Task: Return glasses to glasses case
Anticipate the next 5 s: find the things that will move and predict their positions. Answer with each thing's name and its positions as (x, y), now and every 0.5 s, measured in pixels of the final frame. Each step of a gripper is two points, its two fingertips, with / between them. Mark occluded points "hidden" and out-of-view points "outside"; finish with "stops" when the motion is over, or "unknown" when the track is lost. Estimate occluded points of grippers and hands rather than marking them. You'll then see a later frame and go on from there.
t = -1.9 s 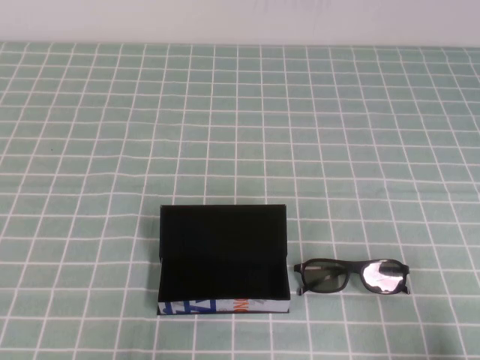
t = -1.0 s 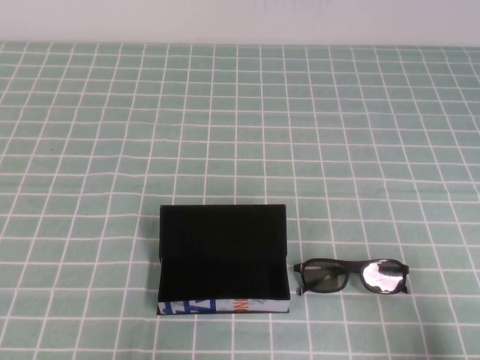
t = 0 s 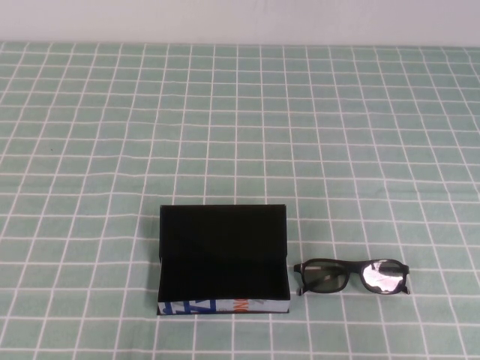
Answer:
black sunglasses: (353, 276) (353, 276) (353, 276) (353, 276) (353, 276) (353, 276) (353, 276) (353, 276) (356, 274) (354, 256) (319, 227)
robot's right gripper: outside outside outside (422, 241)/(423, 240) (369, 261)/(373, 228) (352, 273)/(354, 243) (336, 288)/(337, 259) (349, 283)/(349, 254) (351, 280)/(351, 274) (353, 263)/(353, 257) (313, 232)/(313, 225)

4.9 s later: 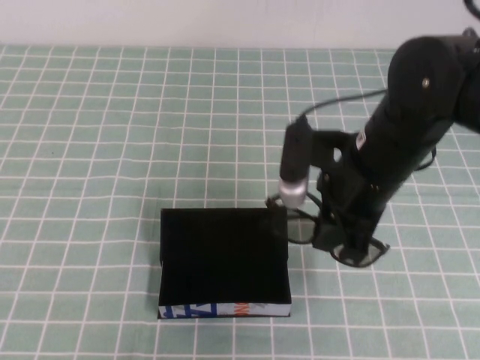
black sunglasses: (328, 231) (282, 209) (301, 235) (298, 253) (265, 260) (237, 267) (239, 282) (251, 295) (247, 284) (233, 263) (233, 276)
black glasses case: (224, 263) (223, 260) (223, 260) (223, 260) (223, 261) (224, 262) (224, 261) (228, 261) (232, 264) (235, 267) (235, 267)
robot's right gripper: (321, 240)/(321, 234) (280, 224)/(282, 217) (277, 272)/(279, 266) (296, 266)/(297, 259) (244, 323)/(244, 315) (221, 279)/(222, 274) (230, 295)/(232, 290) (249, 301)/(250, 295) (238, 263)/(239, 258) (225, 264)/(226, 259) (230, 264)/(230, 257)

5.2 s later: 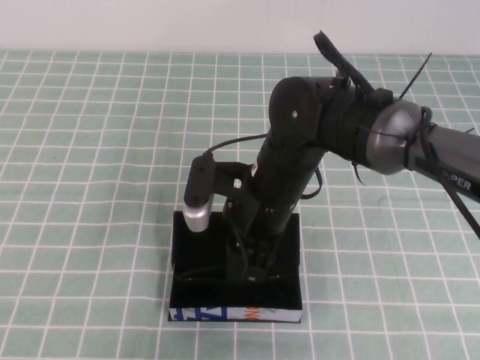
black glasses case: (235, 267) (235, 267) (235, 267) (235, 265) (233, 259) (233, 259) (233, 259) (234, 259) (234, 259) (235, 271) (234, 280)
robot's left gripper: outside outside outside outside outside (87, 175)/(87, 175) (192, 262)/(192, 262) (235, 313)/(235, 313) (208, 328)/(208, 328) (208, 318)/(208, 318) (208, 304)/(208, 304)
robot's right gripper: (232, 267)/(233, 253) (235, 261)/(235, 254) (262, 150)/(263, 150) (291, 85)/(291, 85) outside (372, 68)/(372, 68) (343, 120)/(343, 120) (305, 152)/(305, 152) (274, 187)/(274, 187) (236, 216)/(236, 216) (231, 235)/(231, 235)

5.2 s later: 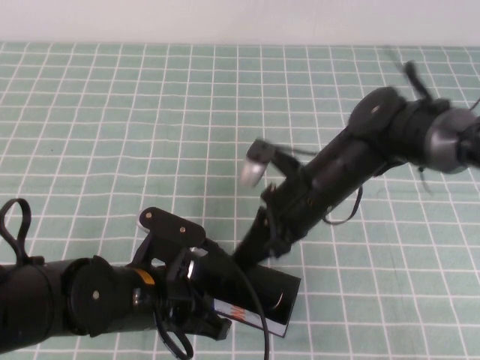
robot's left gripper: (208, 302)/(208, 302) (209, 307)/(209, 307) (175, 228)/(175, 228) outside outside (11, 303)/(11, 303) (11, 303)/(11, 303) (17, 317)/(17, 317) outside outside outside
robot's right gripper: (238, 263)/(238, 263) (236, 296)/(236, 296) (248, 125)/(248, 125) (432, 54)/(432, 54) (473, 229)/(473, 229) (463, 256)/(463, 256) stops

